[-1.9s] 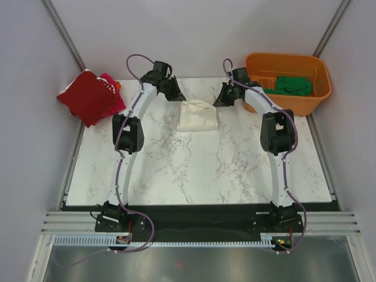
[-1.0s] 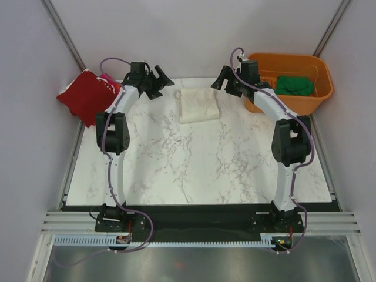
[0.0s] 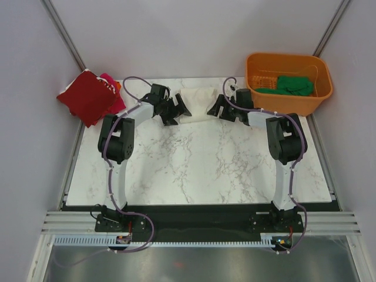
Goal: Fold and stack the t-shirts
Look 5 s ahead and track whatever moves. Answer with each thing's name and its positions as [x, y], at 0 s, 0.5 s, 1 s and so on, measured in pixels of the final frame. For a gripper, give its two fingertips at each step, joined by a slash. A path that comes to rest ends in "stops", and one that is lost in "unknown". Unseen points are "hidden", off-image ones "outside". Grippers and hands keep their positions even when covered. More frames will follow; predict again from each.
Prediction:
folded white t-shirt: [198, 105] [199, 109] [196, 136] [192, 150] [192, 151] [192, 151] [192, 152] [192, 153] [192, 153] [192, 152] [192, 150]
robot's left gripper: [178, 123]/[191, 115] [188, 120]/[188, 120] [184, 149]/[184, 149] [176, 166]/[176, 166] [176, 166]/[176, 166] [177, 167]/[177, 167] [173, 170]/[176, 169] [175, 170]/[176, 170] [162, 163]/[178, 159] [165, 155]/[181, 150] [182, 147]/[182, 147]
robot's right gripper: [209, 113]/[221, 117] [215, 118]/[215, 118] [218, 146]/[218, 146] [223, 135]/[223, 135] [200, 141]/[200, 141] [214, 126]/[214, 126] [201, 127]/[201, 127] [197, 161]/[197, 161] [195, 146]/[199, 148] [199, 144]/[206, 144] [203, 151]/[211, 151]

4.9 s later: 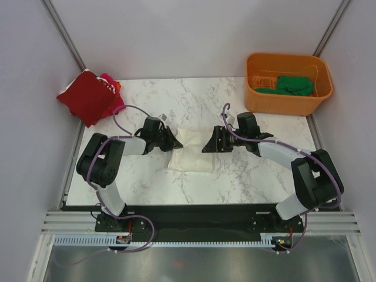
folded white t-shirt: [192, 150] [187, 145] [169, 117] [143, 86] [114, 76] [94, 75] [88, 81] [85, 83] [90, 88] [92, 91] [95, 102]
folded dark red t-shirt: [88, 98] [88, 98] [88, 98] [88, 98] [88, 98] [88, 98] [88, 98] [88, 98] [91, 100] [92, 103] [95, 109]
robot's left gripper: [182, 147]/[182, 147] [178, 136]/[178, 136] [166, 108]/[166, 108] [141, 79]/[141, 79] [105, 64]/[105, 64] [84, 65]/[84, 65] [77, 72]/[77, 72] [70, 78]/[71, 76] [78, 92]/[81, 89] [76, 100]/[86, 90] [74, 112]/[84, 99]

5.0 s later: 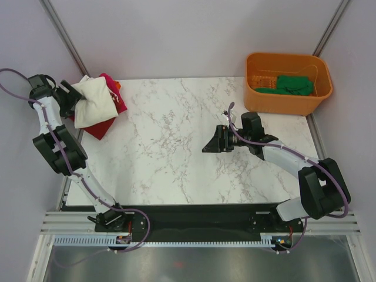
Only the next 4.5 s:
folded white t-shirt: [95, 102] [93, 100] [92, 94] [95, 90] [95, 93] [94, 94] stops
robot's left gripper: [74, 112]/[84, 99] [72, 113]/[83, 99] [79, 102]/[85, 86] [81, 99]/[89, 84] [80, 100]/[88, 85] [71, 101]/[81, 85] [60, 100]/[70, 83] [55, 108]/[64, 88] [114, 134]/[126, 123] unknown
robot's right gripper: [203, 150]/[210, 150] [202, 149]/[210, 149] [203, 153]/[211, 153] [204, 152]/[212, 152] [204, 150]/[212, 150] [203, 150]/[210, 149] [202, 149]/[210, 149] [201, 149]/[208, 147] [207, 140]/[215, 133] unknown

